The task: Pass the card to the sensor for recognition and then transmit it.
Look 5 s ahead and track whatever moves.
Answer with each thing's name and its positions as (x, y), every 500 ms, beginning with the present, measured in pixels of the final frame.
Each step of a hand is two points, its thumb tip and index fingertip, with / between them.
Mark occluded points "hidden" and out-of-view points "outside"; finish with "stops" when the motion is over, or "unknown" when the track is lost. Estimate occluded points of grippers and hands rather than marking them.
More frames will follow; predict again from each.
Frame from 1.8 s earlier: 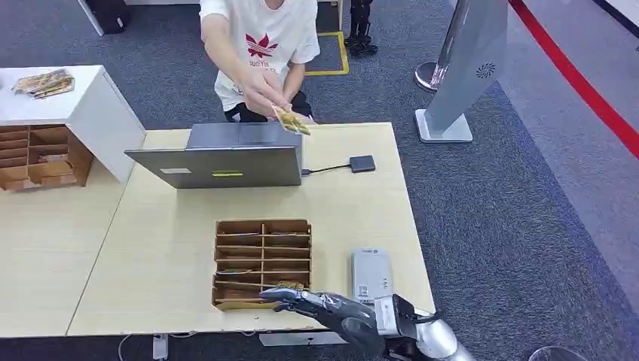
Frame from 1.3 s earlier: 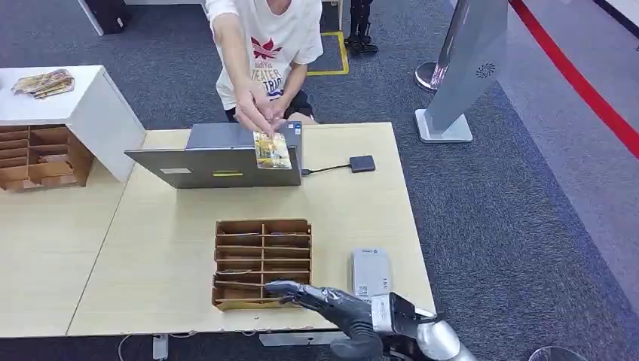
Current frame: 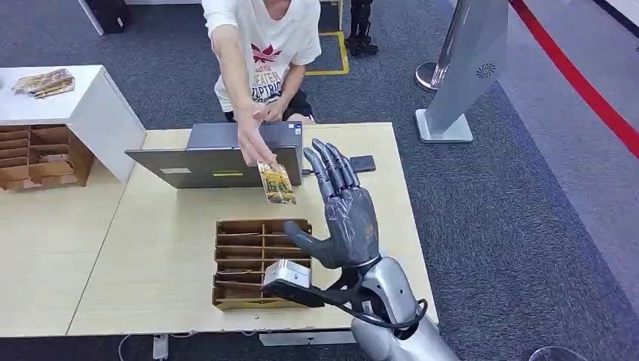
yellow printed card: (277, 182) (281, 193) (284, 193) (290, 189) (298, 192) (320, 205) (358, 238) (365, 246) (377, 257) stops
robot hand: (286, 225)/(305, 150) (281, 217)/(294, 143) (285, 208)/(290, 158) (293, 191)/(287, 183) (299, 194)/(302, 180) (325, 204)/(329, 190) (361, 237)/(367, 222) (366, 246)/(370, 232) (373, 260)/(375, 246) stops
human hand on the left: (268, 150)/(277, 165) (271, 162)/(279, 178) (272, 150)/(279, 174) (276, 125)/(281, 163) (189, 132)/(180, 143) (182, 147)/(175, 155) stops
human hand on the right: (264, 112)/(262, 120) (263, 113)/(261, 121) (263, 113)/(262, 121) (263, 113)/(263, 121) (261, 114)/(263, 122) (258, 114)/(260, 122) (270, 107)/(272, 116) (325, 87)/(329, 97) (340, 112)/(348, 118) (345, 116)/(353, 123) (349, 116)/(357, 123)

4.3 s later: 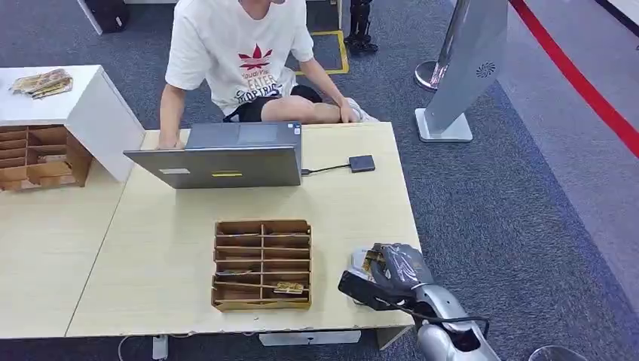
smartphone: hidden hidden hidden hidden hidden hidden hidden (226, 120) (227, 81) (265, 65) (277, 74)
human hand on the left: (183, 146)/(175, 155) (183, 146)/(175, 155) (183, 146)/(175, 155) (183, 146)/(175, 155) (186, 130)/(178, 142) (214, 117)/(208, 128) (237, 113)/(232, 122) (229, 107)/(226, 118) (217, 78)/(214, 92) (251, 64)/(260, 78) (265, 72)/(274, 85)
human hand on the right: (343, 117)/(351, 123) (348, 116)/(356, 123) (350, 116)/(358, 123) (350, 116)/(358, 123) (350, 116)/(358, 123) (352, 116)/(360, 123) (353, 116)/(361, 123) (353, 116)/(361, 123) (357, 116)/(365, 123) (340, 97)/(346, 104) (325, 95)/(328, 105)

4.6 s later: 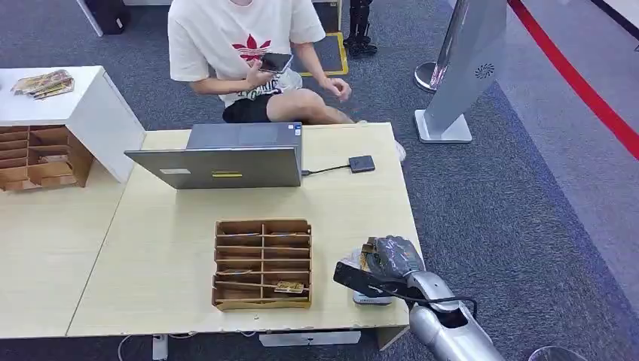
smartphone: (275, 63) (278, 77) (281, 91) (285, 105) (285, 104) (285, 104) (285, 104) (285, 104) (287, 105) (290, 106) (295, 108)
human hand on the left: (260, 62)/(273, 76) (266, 75)/(274, 87) (273, 88)/(275, 99) (280, 101)/(277, 111) (279, 101)/(277, 111) (279, 101)/(277, 111) (279, 101)/(277, 110) (281, 101)/(277, 109) (282, 101)/(278, 110) (285, 102)/(281, 112) (289, 104)/(286, 116)
human hand on the right: (335, 92)/(341, 100) (323, 95)/(325, 106) (310, 99)/(309, 113) (297, 103)/(293, 120) (297, 101)/(292, 120) (298, 101)/(294, 120) (300, 100)/(297, 119) (300, 100)/(296, 119) (301, 101)/(297, 120) (304, 101)/(301, 121) (309, 101)/(307, 123)

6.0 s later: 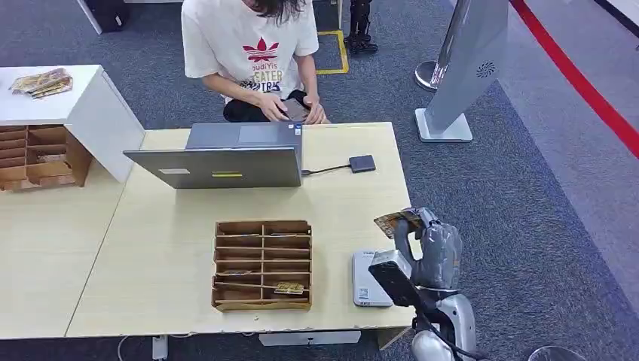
yellow printed card: (399, 221) (381, 186) (359, 133) (371, 109) (368, 107) (361, 108) (319, 106) (286, 75) (282, 74) stops
robot hand: (402, 222)/(409, 211) (384, 186)/(391, 174) (359, 135)/(369, 119) (368, 111)/(376, 94) (367, 111)/(372, 94) (358, 114)/(362, 96) (347, 154)/(358, 93) (335, 191)/(342, 124) (323, 213)/(324, 174) (311, 235)/(307, 223) (291, 262)/(298, 211)
human hand on the left: (287, 108)/(286, 119) (286, 108)/(285, 118) (281, 108)/(281, 117) (271, 109)/(271, 116) (274, 103)/(274, 111) (267, 104)/(268, 111) (265, 100)/(267, 108) (264, 76)/(270, 91) (267, 74)/(270, 86) (270, 71)/(270, 82) (274, 69)/(272, 79)
human hand on the right: (307, 103)/(307, 123) (306, 101)/(306, 122) (307, 99)/(308, 121) (312, 96)/(313, 119) (343, 110)/(363, 106) (346, 117)/(363, 108) (313, 99)/(327, 116) (283, 66)/(286, 82) (282, 65)/(281, 81) (280, 65)/(277, 80) (282, 65)/(276, 78)

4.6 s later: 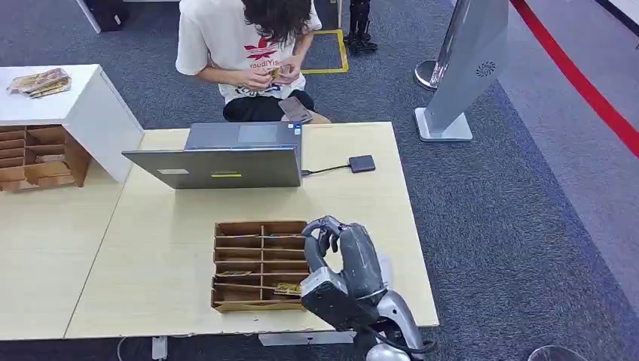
yellow printed card: (277, 73) (280, 73) (285, 73) (284, 74) (284, 76) (282, 75) (277, 87) (276, 88) (275, 87) (274, 83) (274, 79)
robot hand: (309, 239)/(304, 232) (290, 262)/(297, 210) (285, 263)/(293, 203) (283, 262)/(289, 205) (281, 260)/(285, 206) (279, 257)/(277, 216) (272, 262)/(268, 226) (263, 259)/(257, 221) (262, 254)/(255, 221) (260, 254)/(254, 225) (259, 255)/(252, 229)
human hand on the left: (271, 71)/(270, 81) (275, 69)/(273, 79) (281, 69)/(281, 81) (283, 69)/(285, 83) (285, 69)/(289, 86) (283, 67)/(289, 84) (265, 117)/(259, 135) (260, 116)/(254, 135) (269, 90)/(269, 102) (273, 77)/(277, 88) (274, 69)/(282, 80)
human hand on the right: (280, 65)/(276, 80) (283, 65)/(277, 79) (289, 66)/(284, 81) (289, 66)/(287, 83) (290, 67)/(290, 85) (288, 67)/(286, 85) (280, 83)/(267, 96) (279, 83)/(267, 97) (279, 82)/(267, 96) (278, 80)/(267, 93) (278, 77)/(266, 89)

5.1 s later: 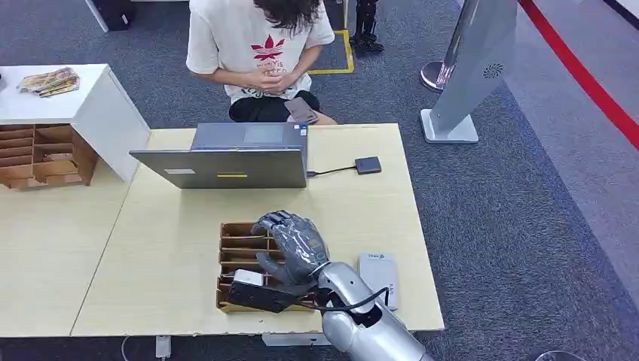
yellow printed card: (274, 78) (274, 78) (274, 78) (274, 78) (273, 80) (277, 79) (292, 80) (310, 91) (322, 107) (332, 126) (340, 141)
dark gold printed card: hidden hidden (292, 236) (292, 234) (295, 229) (295, 228) stops
robot hand: (259, 255)/(252, 230) (265, 255)/(257, 224) (276, 240)/(270, 215) (281, 239)/(277, 219) (279, 241)/(274, 204) (281, 233)/(276, 199) (283, 232)/(278, 205) (287, 230)/(281, 206) (288, 228)/(283, 209) (290, 226)/(286, 212) (291, 224)/(288, 214)
human hand on the left: (275, 68)/(283, 79) (279, 68)/(285, 76) (280, 66)/(285, 75) (281, 67)/(286, 77) (282, 80)/(286, 94) (287, 96)/(289, 117) (290, 98)/(290, 118) stops
human hand on the right: (278, 77)/(266, 89) (278, 77)/(267, 88) (279, 77)/(267, 89) (279, 77)/(267, 90) (276, 78)/(264, 89) (278, 75)/(269, 86) (290, 77)/(286, 89) (302, 89)/(306, 102) (315, 107)/(322, 117) (328, 126)/(336, 132) (338, 141)/(348, 144)

